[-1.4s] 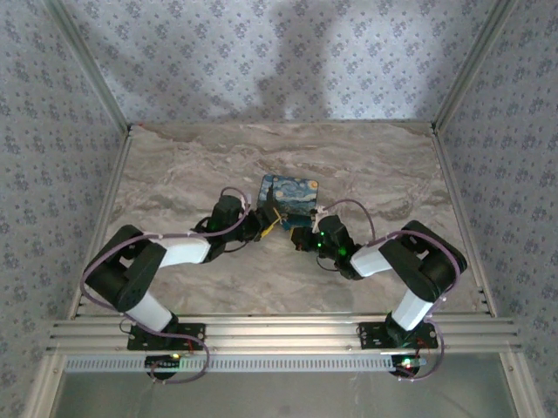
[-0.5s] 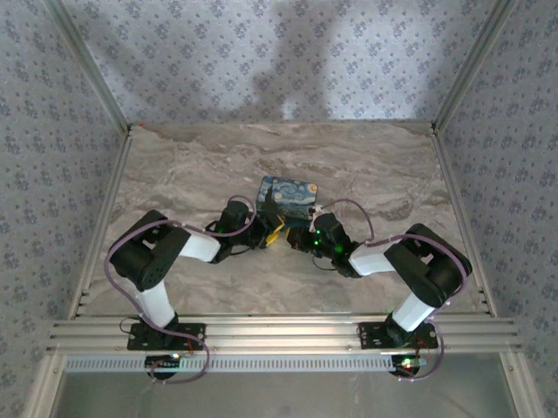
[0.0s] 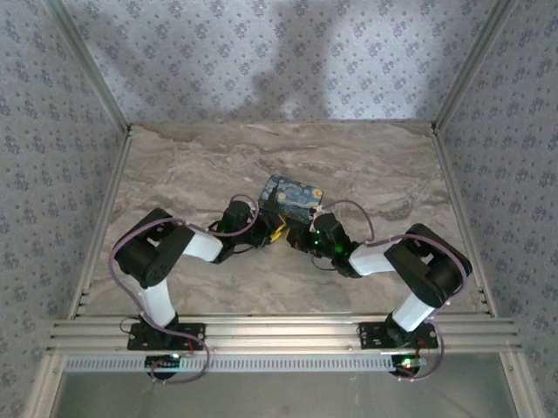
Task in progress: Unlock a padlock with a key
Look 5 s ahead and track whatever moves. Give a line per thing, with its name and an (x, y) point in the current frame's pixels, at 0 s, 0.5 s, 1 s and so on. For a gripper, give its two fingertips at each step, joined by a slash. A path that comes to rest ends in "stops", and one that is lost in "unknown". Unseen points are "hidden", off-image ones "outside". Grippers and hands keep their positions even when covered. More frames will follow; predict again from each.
robot's right gripper: (287, 231)/(287, 232) (288, 230)/(291, 231) (298, 223)/(308, 225) (304, 217)/(332, 203) (291, 246)/(305, 215) (286, 249)/(293, 226) (286, 240)/(290, 229) (286, 235)/(288, 230) stops

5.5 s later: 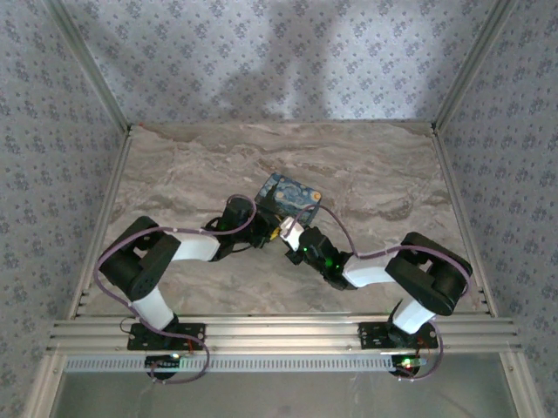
robot's left gripper: (282, 226)/(284, 223) (276, 223)/(280, 214) (242, 201)/(252, 191) (252, 180)/(265, 175) (265, 182)/(277, 178) (265, 183)/(272, 179) (261, 183)/(267, 180) (256, 188)/(262, 185) (252, 195)/(258, 191) stops
robot's right gripper: (286, 231)/(287, 231) (286, 231)/(287, 231) (286, 232)/(287, 232) (287, 234)/(288, 233) (290, 236)/(290, 236) (292, 238)/(293, 238) (294, 239)/(298, 238) (294, 233)/(306, 229) (292, 222)/(305, 218) (292, 230)/(304, 226) (283, 230)/(295, 227)

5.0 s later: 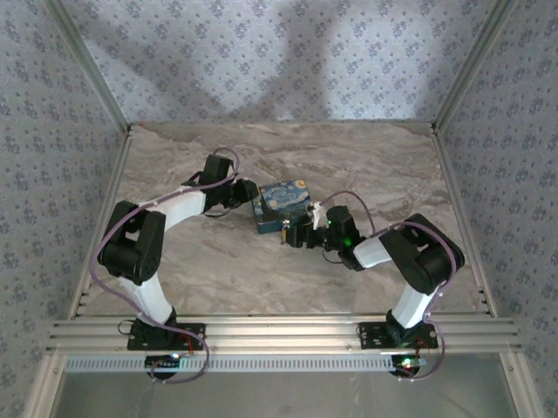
small blue padlock: (285, 233) (285, 232) (285, 231) (285, 232) (286, 233) (289, 233) (293, 231) (297, 229) (301, 228) (306, 226) (310, 241)
small silver key: (282, 243) (282, 242) (283, 242) (283, 243) (284, 244) (288, 244) (292, 242) (296, 239) (300, 238) (305, 237) (310, 251)
robot's left gripper: (252, 196)/(259, 192) (252, 196)/(259, 192) (252, 196)/(259, 192) (252, 196)/(259, 192) (252, 196)/(259, 192) (253, 198)/(260, 194) (254, 198)/(261, 195) (254, 199)/(261, 195) (253, 199)/(262, 195) (247, 196)/(258, 190) (230, 182)/(242, 178)
robot's right gripper: (283, 230)/(295, 227) (281, 228)/(290, 226) (282, 227)/(287, 226) (283, 227)/(286, 227) (288, 227)/(288, 227) (292, 227)/(292, 227) (295, 224)/(295, 224) (299, 220)/(300, 220) (301, 218)/(301, 218) (307, 219)/(307, 219) (312, 229)/(313, 229)

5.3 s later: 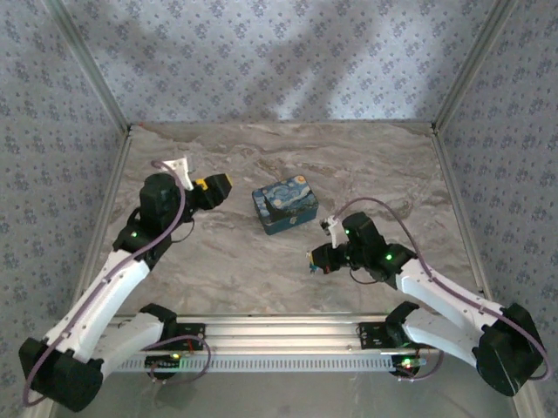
small blue padlock: (312, 263) (310, 281) (309, 286) stops
small silver key: (312, 273) (310, 291) (310, 294) stops
robot's left gripper: (210, 179)/(227, 175) (197, 183)/(218, 177) (196, 184)/(218, 177) (197, 184)/(218, 177) (195, 184)/(217, 177) (176, 187)/(202, 176) (152, 189)/(181, 177) (147, 203)/(179, 193) (148, 208)/(180, 201) (147, 206)/(178, 199) (155, 206)/(185, 200)
robot's right gripper: (310, 253)/(311, 253) (308, 273)/(308, 273) (307, 278)/(307, 277) (305, 277)/(310, 277) (309, 268)/(317, 267) (330, 231)/(345, 229) (368, 205)/(397, 209) (384, 212)/(415, 218) (379, 200)/(410, 202) (375, 197)/(405, 199) (373, 195)/(403, 196)

